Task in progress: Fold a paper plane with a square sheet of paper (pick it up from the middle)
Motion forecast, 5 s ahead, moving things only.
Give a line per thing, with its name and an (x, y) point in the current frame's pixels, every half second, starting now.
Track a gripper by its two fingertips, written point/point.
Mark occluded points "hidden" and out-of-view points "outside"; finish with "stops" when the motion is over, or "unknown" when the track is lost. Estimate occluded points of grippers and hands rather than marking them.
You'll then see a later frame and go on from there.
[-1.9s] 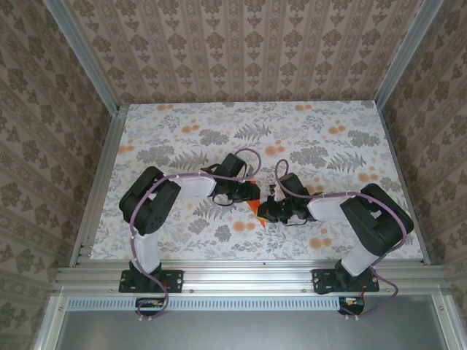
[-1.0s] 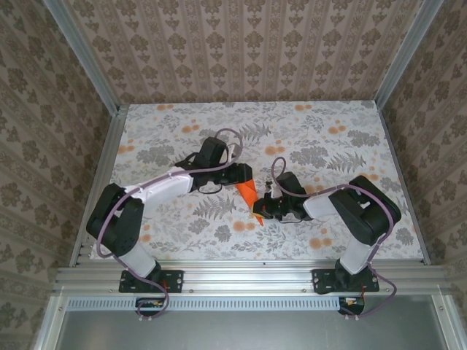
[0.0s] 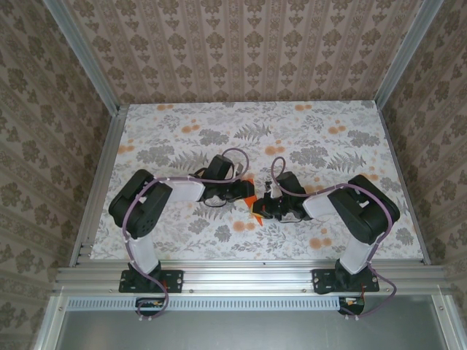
robot's left gripper: (245, 195)/(253, 193) (244, 192)/(252, 189) (238, 182)/(245, 179) (227, 172)/(235, 169) (242, 183)/(250, 182) (245, 194)/(253, 192) stops
robot's right gripper: (251, 213)/(251, 213) (251, 213)/(251, 213) (251, 213)/(251, 213) (251, 213)/(251, 213) (250, 213)/(250, 213) (250, 213)/(250, 213) (253, 214)/(253, 215) (255, 218)/(256, 219) (259, 224)/(260, 224) (265, 229)/(265, 230) (254, 210)/(255, 210)

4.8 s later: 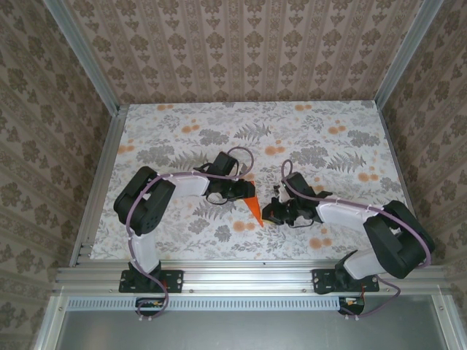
robot's left gripper: (246, 197)/(253, 195) (246, 197)/(254, 195) (247, 195)/(255, 193) (248, 191)/(257, 189) (246, 188)/(253, 186) (241, 184)/(249, 182) (231, 176)/(239, 173) (229, 177)/(238, 174) (232, 196)/(247, 193) (240, 198)/(252, 195) (242, 197)/(243, 197)
robot's right gripper: (261, 219)/(261, 219) (252, 212)/(253, 213) (253, 215)/(253, 215) (252, 215)/(252, 215) (252, 215)/(252, 215) (253, 215)/(253, 215) (253, 215)/(253, 215) (253, 211)/(256, 213) (276, 191)/(287, 195) (276, 197)/(287, 202) (270, 200)/(279, 205)

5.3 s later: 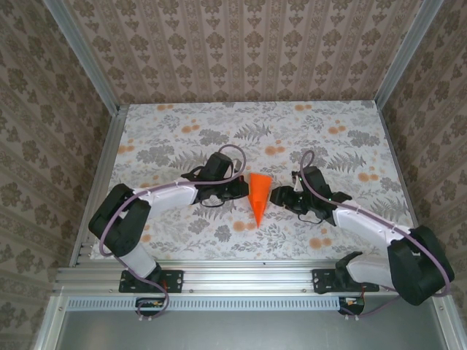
orange paper plane: (259, 195) (266, 189) (260, 198) (258, 198) (258, 198) (258, 199) (258, 195) (259, 187) (259, 179) stops
robot's left gripper: (248, 192)/(248, 191) (254, 186)/(254, 186) (249, 196)/(250, 196) (248, 195)/(248, 195) (248, 195)/(248, 195) (248, 195)/(248, 195) (248, 195)/(248, 195) (238, 195)/(248, 191) (207, 188)/(221, 183) (198, 190)/(212, 184) (190, 195)/(209, 188)
robot's right gripper: (271, 198)/(281, 203) (282, 192)/(293, 197) (276, 198)/(286, 204) (260, 199)/(271, 203) (255, 201)/(266, 205) (255, 208)/(262, 209) (257, 209)/(261, 209) (262, 195)/(263, 195) (261, 187)/(264, 187) (261, 191)/(265, 190) (258, 185)/(268, 185)

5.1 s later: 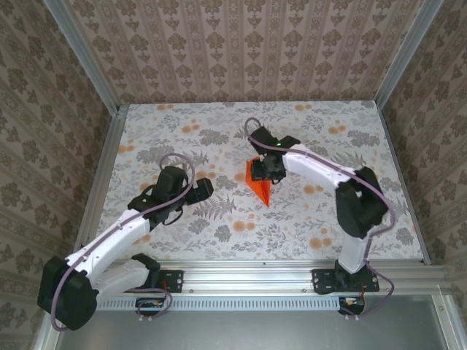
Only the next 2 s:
robot's left gripper: (185, 193)/(207, 186) (145, 189)/(170, 179) (121, 187)/(147, 178) (133, 172)/(158, 168) (136, 167)/(162, 164)
robot's right gripper: (257, 177)/(270, 176) (303, 154)/(333, 156) (323, 173)/(349, 176) (315, 165)/(340, 167) (317, 161)/(342, 163)

